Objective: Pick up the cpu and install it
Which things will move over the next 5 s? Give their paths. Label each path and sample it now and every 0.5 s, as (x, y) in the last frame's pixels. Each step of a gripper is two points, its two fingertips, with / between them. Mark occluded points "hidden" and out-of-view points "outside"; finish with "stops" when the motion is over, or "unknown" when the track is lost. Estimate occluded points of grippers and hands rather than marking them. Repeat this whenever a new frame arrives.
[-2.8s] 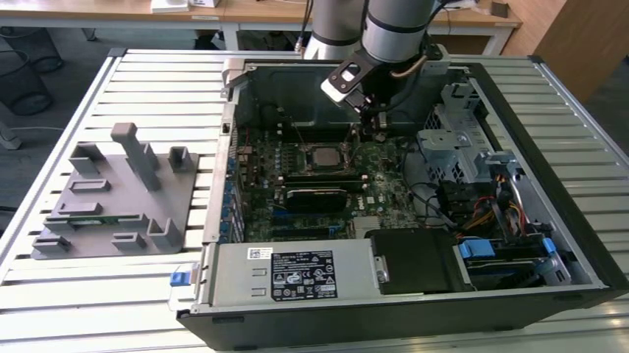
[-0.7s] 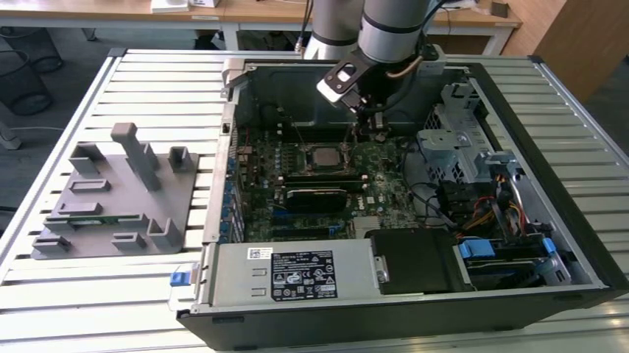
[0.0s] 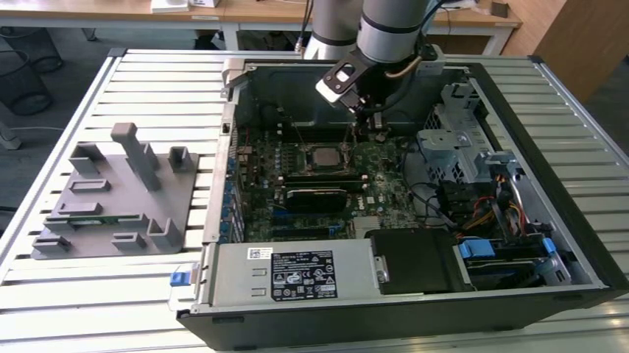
metal CPU socket load plate: (349, 144) (348, 144) (348, 143) (347, 143) (347, 143) (345, 143) (333, 151) (325, 157) stops
gripper: (360, 144)/(360, 144) (359, 144)/(359, 144) (358, 144)/(358, 144) (358, 144)/(358, 144) (357, 145)/(356, 144) (356, 145)/(355, 145) (354, 145)/(354, 145) (352, 145)/(352, 145) (350, 145)/(350, 145) (346, 146)/(346, 145) (341, 147)/(341, 146)

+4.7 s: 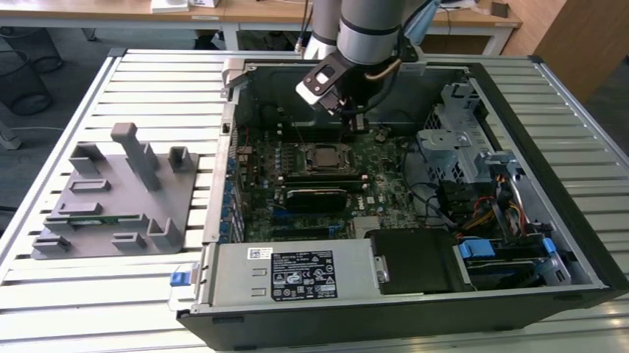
gripper: (345, 146)/(345, 146) (338, 147)/(338, 147) (332, 149)/(332, 148) (326, 151)/(326, 151) (322, 152)/(322, 152) (320, 155)/(320, 155) (316, 158)/(316, 158) (312, 160)/(312, 160) stops

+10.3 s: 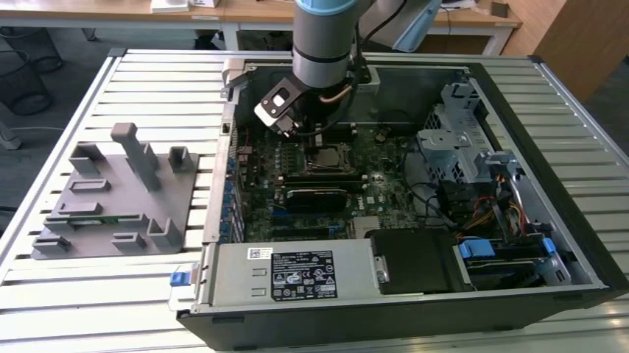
gripper: (310, 157)/(310, 157) (314, 158)/(314, 158) (320, 158)/(320, 157) (325, 157)/(325, 157) (328, 157)/(328, 157) (329, 157)/(329, 157) (331, 157)/(331, 157) (331, 157)/(331, 157) (332, 154)/(332, 154) (333, 146)/(333, 146) (334, 137)/(334, 137)

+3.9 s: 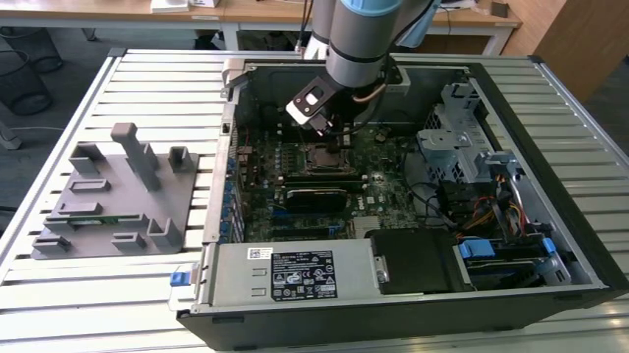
gripper: (332, 156)/(332, 155) (333, 148)/(333, 148) (334, 139)/(334, 139) (334, 135)/(334, 135) (333, 136)/(333, 136) stops

